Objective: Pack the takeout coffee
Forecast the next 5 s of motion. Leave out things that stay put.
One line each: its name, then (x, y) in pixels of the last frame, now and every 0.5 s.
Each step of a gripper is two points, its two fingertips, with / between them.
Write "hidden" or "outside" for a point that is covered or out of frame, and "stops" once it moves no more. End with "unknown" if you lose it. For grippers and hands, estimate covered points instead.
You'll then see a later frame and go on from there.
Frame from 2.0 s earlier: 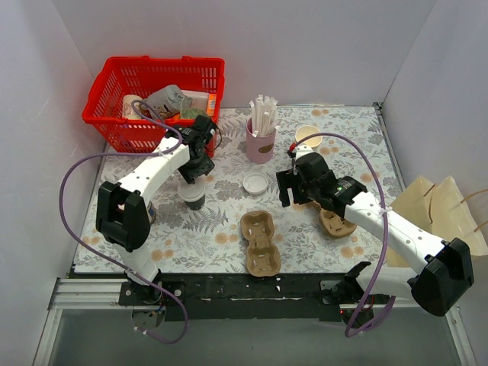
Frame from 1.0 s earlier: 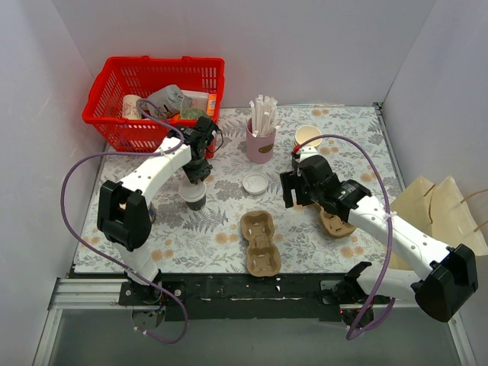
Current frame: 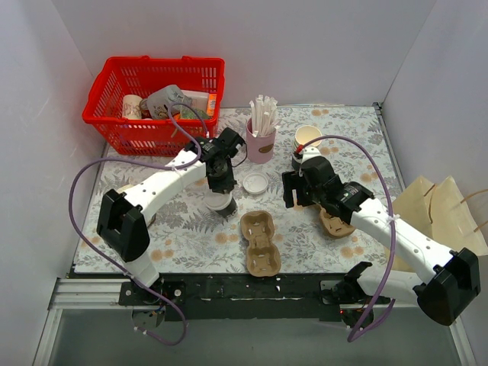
brown paper bag: (435, 221) (435, 221) (434, 221) (432, 222) (433, 226) (428, 224) (383, 188) (330, 157) (304, 169) (302, 183) (309, 198)
robot's left gripper: (224, 192)/(227, 191) (235, 194)/(240, 194) (233, 195)/(251, 195) (233, 186)/(262, 184) (233, 187)/(263, 185) (226, 194)/(256, 189) (221, 194)/(250, 189) (214, 196)/(244, 189) (208, 186)/(235, 176) (207, 191)/(234, 181) (205, 192)/(232, 182)
robot's right gripper: (285, 196)/(307, 191) (285, 196)/(307, 191) (290, 196)/(314, 192) (360, 148)/(391, 155) (408, 181)/(440, 191) (411, 175)/(412, 175) (376, 123)/(376, 123) (325, 130)/(325, 130) (278, 154)/(278, 154) (279, 161)/(279, 161) (282, 166)/(282, 166)

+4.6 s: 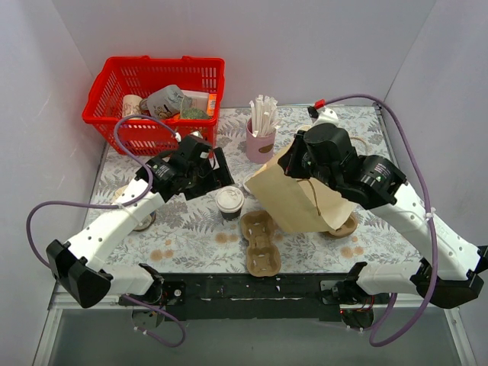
brown paper bag: (302, 187) (312, 202) (322, 216) (310, 217) (308, 214) (308, 213) (309, 212) (314, 210) (311, 210) (311, 210) (304, 215)
cardboard cup carrier: (260, 243) (259, 245) (258, 246) (258, 246) (258, 246) (258, 246) (258, 246) (258, 246) (257, 246) (253, 242) (236, 206)
robot's left gripper: (205, 192)/(233, 181) (205, 193)/(233, 183) (207, 193)/(234, 183) (204, 194)/(231, 184) (198, 196)/(225, 185) (171, 215)/(197, 198) (166, 215)/(192, 198) (162, 211)/(188, 193) (161, 211)/(187, 193) (158, 208)/(185, 189) (172, 201)/(197, 184)
robot's right gripper: (280, 160)/(280, 160) (292, 168)/(292, 168) (304, 173)/(304, 173) (274, 169)/(293, 170) (240, 184)/(258, 159) (251, 262)/(248, 233) (257, 260)/(251, 235) (258, 262)/(254, 239) (253, 256)/(252, 239) (247, 249)/(247, 239) (224, 205)/(228, 190)

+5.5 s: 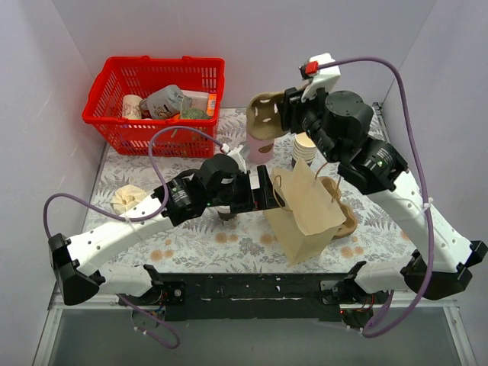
lidded black coffee cup: (227, 204) (227, 204) (227, 204) (227, 204) (227, 204) (226, 203) (221, 202) (201, 199) stops
brown paper bag: (303, 215) (303, 214) (299, 215) (293, 215) (290, 212) (279, 209) (253, 205) (250, 219) (250, 218) (246, 212) (245, 211)
cardboard cup carrier: (278, 114) (305, 102) (318, 105) (319, 118) (319, 130) (315, 140) (304, 145) (300, 144) (299, 143) (292, 142) (283, 144)
robot's left gripper: (258, 206)/(283, 201) (261, 193)/(287, 188) (267, 197)/(286, 193) (269, 190)/(270, 190) (278, 178)/(280, 178) (264, 180)/(287, 185) (219, 176)/(250, 170) (233, 187)/(261, 183) (250, 188)/(278, 185) (226, 188)/(254, 183) (216, 187)/(243, 181)
robot's right gripper: (279, 102)/(295, 97) (320, 83)/(336, 83) (329, 92)/(346, 92) (325, 109)/(341, 108) (319, 128)/(333, 125) (310, 132)/(323, 128) (299, 138)/(310, 131) (296, 137)/(307, 130) (297, 135)/(308, 129) (289, 135)/(300, 129) (279, 137)/(288, 130)

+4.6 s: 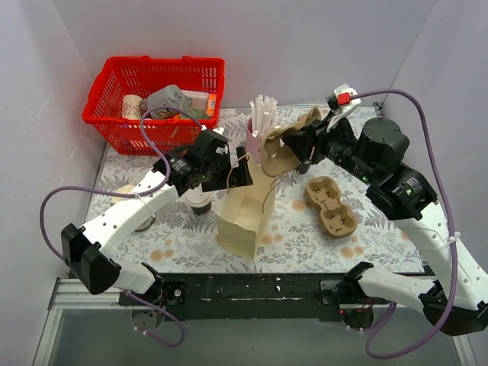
brown paper bag: (246, 211) (244, 211) (243, 211) (243, 209) (240, 209) (237, 209) (235, 210) (235, 210) (237, 209) (240, 209) (244, 210)
cardboard cup carrier: (288, 143) (281, 145) (262, 155) (254, 180) (251, 185) (249, 190) (249, 191) (247, 189) (245, 190) stops
robot's left gripper: (224, 186)/(252, 182) (217, 190)/(244, 183) (218, 186)/(242, 174) (213, 189)/(236, 175) (209, 183)/(230, 168) (203, 182)/(225, 167) (195, 180)/(218, 166) (185, 181)/(208, 165) (177, 181)/(199, 163) (191, 175)/(209, 170) (200, 192)/(219, 188)
robot's right gripper: (284, 136)/(294, 130) (278, 138)/(287, 131) (256, 149)/(261, 139) (245, 175)/(246, 166) (241, 185)/(242, 179) (239, 187)/(240, 181) (239, 187)/(239, 182) (237, 184)/(237, 177) (237, 195)/(237, 188) stops

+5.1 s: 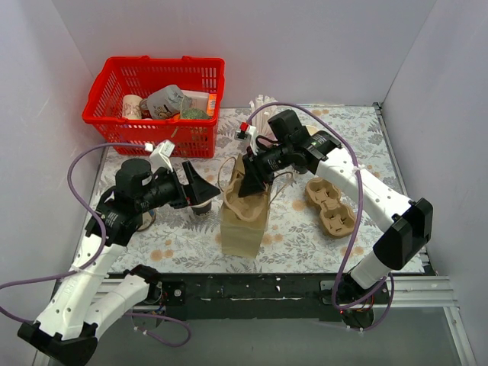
brown paper bag: (245, 210) (243, 210) (244, 212) (245, 214) (246, 215) (249, 218) (249, 218) (246, 220) (241, 223) (240, 221) (236, 217)
cardboard cup carrier: (246, 194) (243, 200) (245, 206) (245, 211) (245, 215) (247, 217) (247, 217) (246, 223) (238, 230) (235, 230) (233, 227)
robot's left gripper: (201, 193)/(219, 189) (203, 178)/(219, 176) (208, 170)/(220, 166) (216, 172)/(217, 172) (218, 174)/(218, 173) (218, 174)/(219, 174) (220, 177)/(221, 177) (224, 180)/(225, 180) (230, 182)/(230, 182) (233, 178)/(234, 178) (234, 180)/(235, 180)
robot's right gripper: (238, 194)/(241, 188) (239, 199)/(242, 193) (242, 204)/(246, 197) (246, 210)/(251, 203) (243, 214)/(254, 199) (238, 206)/(255, 187) (238, 196)/(255, 175) (247, 213)/(260, 193) (266, 222)/(280, 200) (268, 178)/(293, 162) (255, 176)/(279, 158)

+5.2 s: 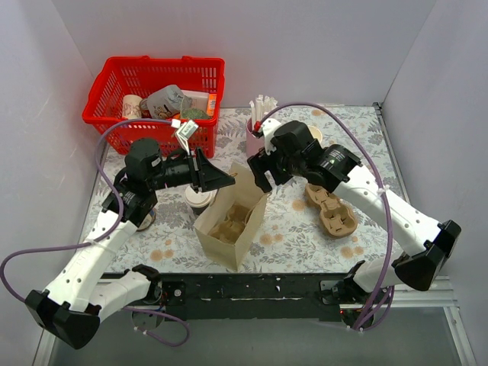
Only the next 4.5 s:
brown paper bag: (232, 217) (237, 218) (259, 214) (264, 212) (265, 211) (270, 202) (274, 192) (274, 188) (276, 186) (280, 189)
cardboard cup carrier: (231, 226) (236, 226) (255, 227) (260, 224) (261, 221) (266, 212) (271, 201) (271, 197) stops
robot's left gripper: (235, 180)/(235, 180) (234, 178)/(235, 178) (216, 163)/(235, 161) (207, 171)/(229, 165) (203, 176)/(225, 169) (204, 188)/(224, 181) (215, 194)/(238, 182) (234, 199)/(242, 196) (251, 178)/(252, 178) (235, 194)/(236, 193)
robot's right gripper: (256, 182)/(277, 166) (266, 182)/(271, 179) (287, 174)/(287, 174) (298, 182)/(298, 182) (301, 179)/(303, 178) (309, 181)/(309, 181) (316, 176)/(316, 176) (315, 180)/(315, 180) (310, 170)/(310, 170) (315, 182)/(315, 182)

